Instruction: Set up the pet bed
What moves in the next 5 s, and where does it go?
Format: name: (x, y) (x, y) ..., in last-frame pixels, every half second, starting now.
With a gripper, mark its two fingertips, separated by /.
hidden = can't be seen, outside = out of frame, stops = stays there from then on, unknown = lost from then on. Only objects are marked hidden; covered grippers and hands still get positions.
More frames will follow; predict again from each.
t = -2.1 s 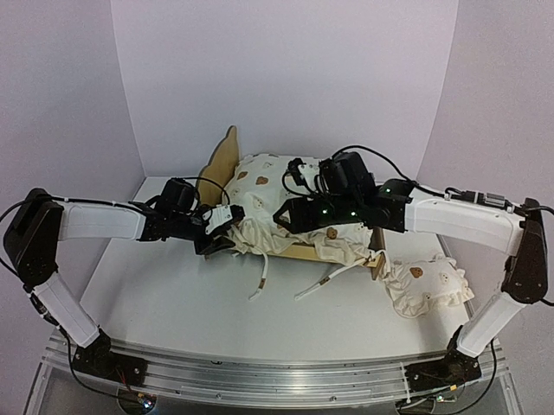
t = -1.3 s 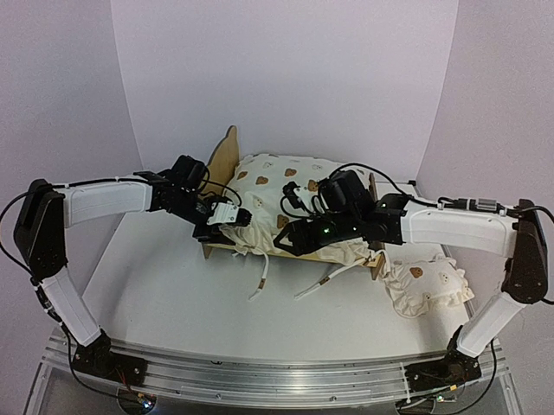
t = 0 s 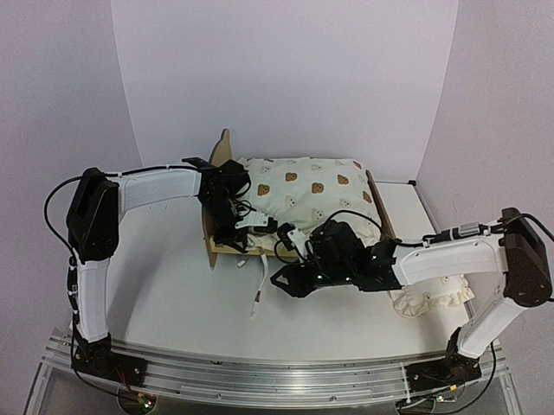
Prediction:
wooden pet bed frame: (293, 209) (296, 205) (298, 202) (296, 203) (285, 217) (282, 219) (279, 220) stops
cream bear-print mattress with ties: (307, 202) (310, 196) (312, 191) (310, 192) (294, 207) (290, 210) (286, 213) stops
robot's left gripper: (246, 247)/(245, 250) (255, 239)/(255, 242) (255, 239)/(256, 242) (255, 240)/(255, 243) (242, 259)/(242, 262) (243, 243)/(241, 264) (227, 239)/(218, 264) (227, 269)/(217, 301) (232, 263)/(229, 285) (229, 251)/(227, 280) (240, 267)/(239, 271)
robot's right gripper: (272, 280)/(282, 274) (259, 268)/(272, 265) (248, 252)/(260, 250) (264, 257)/(264, 257) (271, 293)/(271, 293) (254, 319)/(254, 319) (234, 300)/(234, 300) (221, 284)/(221, 284) (223, 281)/(223, 281) (231, 288)/(231, 288) (231, 289)/(231, 289)

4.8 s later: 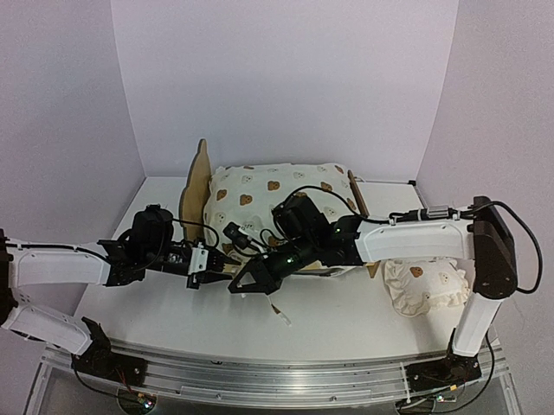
robot's left gripper: (239, 264)/(238, 276) (237, 270)/(237, 270) (225, 282)/(225, 283) (233, 266)/(233, 266) (248, 256)/(248, 257) (248, 270)/(250, 287) (231, 253)/(230, 273) (230, 276)/(228, 297) (231, 280)/(231, 280) (221, 275)/(221, 275) (223, 281)/(223, 281)
robot's right gripper: (231, 289)/(231, 289) (262, 292)/(276, 285) (279, 325)/(294, 312) (285, 330)/(285, 330) (227, 316)/(227, 316) (228, 309)/(228, 309) (239, 295)/(239, 295) (238, 285)/(238, 285) (237, 284)/(237, 284) (243, 272)/(254, 268) (245, 278)/(249, 278)

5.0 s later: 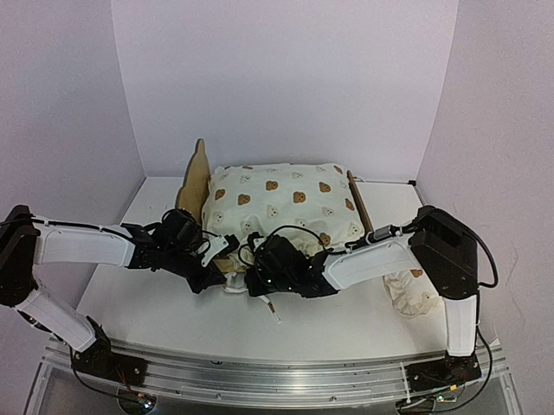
robot's left gripper: (223, 280)/(223, 281) (225, 286)/(225, 286) (234, 284)/(234, 284) (238, 284)/(238, 284) (244, 282)/(244, 282) (244, 281)/(245, 281) (244, 281)/(244, 281) (244, 281)/(244, 281) (244, 281)/(244, 281) (234, 269)/(235, 285) (242, 254)/(242, 273)
robot's right gripper: (246, 278)/(248, 278) (234, 283)/(234, 283) (242, 290)/(254, 282) (256, 286)/(264, 284) (247, 274)/(257, 274) (245, 277)/(256, 277) (249, 275)/(256, 274) (250, 273)/(252, 273) (256, 279)/(256, 279) (264, 273)/(264, 273) (253, 258)/(253, 258)

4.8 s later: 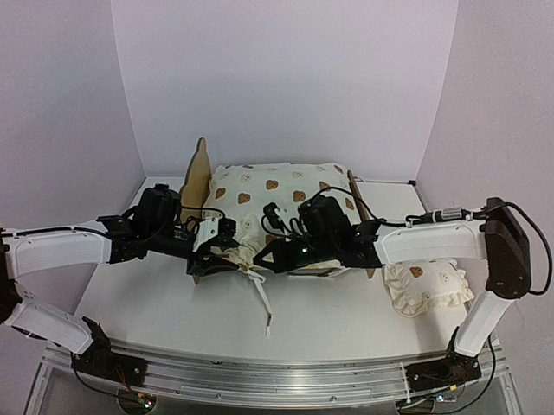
robot's left gripper: (237, 245)/(237, 267) (247, 252)/(248, 268) (252, 258)/(252, 259) (246, 252)/(246, 252) (230, 219)/(230, 220) (196, 191)/(196, 191) (185, 231)/(185, 231) (169, 313)/(155, 332) (238, 226)/(236, 257) (248, 244)/(250, 258) (243, 249)/(243, 250)
robot's right gripper: (256, 261)/(256, 261) (252, 258)/(252, 258) (249, 252)/(249, 252) (256, 295)/(271, 287) (249, 305)/(249, 305) (244, 304)/(244, 304) (243, 307)/(251, 301) (265, 264)/(279, 253) (341, 237)/(362, 237) (342, 251)/(348, 251) (356, 243)/(356, 243)

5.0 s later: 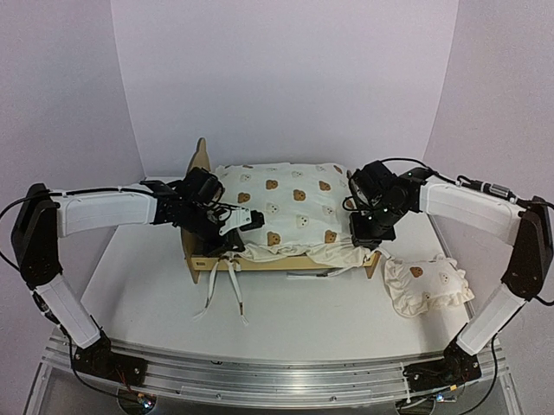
cream bear-print mattress with ties: (285, 213) (285, 214) (287, 218) (287, 219) (287, 219) (287, 218) (286, 219) (285, 225) (285, 227) (285, 227) (278, 232)
robot's left gripper: (243, 249)/(243, 250) (228, 246)/(228, 246) (226, 237)/(226, 237) (225, 259)/(225, 259) (223, 259)/(223, 259) (222, 251)/(222, 251) (221, 243)/(221, 243) (209, 269)/(208, 274) (216, 251)/(210, 271) (205, 153)/(225, 176) (164, 161)/(195, 171)
robot's right gripper: (356, 243)/(356, 243) (361, 241)/(361, 241) (366, 239)/(366, 239) (336, 245)/(356, 238) (289, 258)/(305, 256) (296, 251)/(296, 251) (301, 234)/(301, 234) (308, 258)/(323, 256) (366, 217)/(384, 218) (362, 220)/(376, 222) (364, 244)/(368, 244)

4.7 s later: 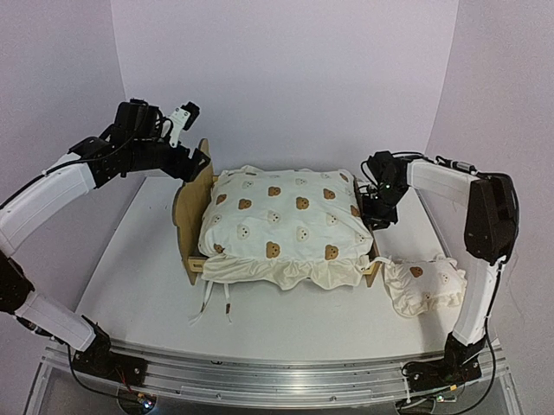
wooden pet bed frame: (276, 224) (263, 231) (249, 238) (245, 240) (254, 240) (264, 239) (266, 239) (258, 239) stops
cream bear-print mattress with ties: (285, 227) (272, 236) (260, 244) (255, 246) (261, 246) (266, 245) (264, 237) (249, 243) stops
robot's left gripper: (179, 147)/(208, 162) (159, 161)/(189, 171) (188, 187)/(198, 204) (180, 276)/(181, 294) (165, 273)/(171, 294) (183, 242)/(190, 260) (197, 212)/(205, 228) (206, 184)/(216, 200) (148, 169)/(164, 184) (129, 227)/(141, 254) (141, 262)/(149, 284)
robot's right gripper: (361, 227)/(369, 229) (351, 261)/(358, 261) (343, 254)/(363, 253) (344, 177)/(362, 177) (325, 202)/(338, 203) (348, 224)/(361, 225) (343, 263)/(358, 263) (294, 300)/(309, 296) (346, 234)/(363, 234) (356, 175)/(370, 173) (356, 174)/(360, 173)

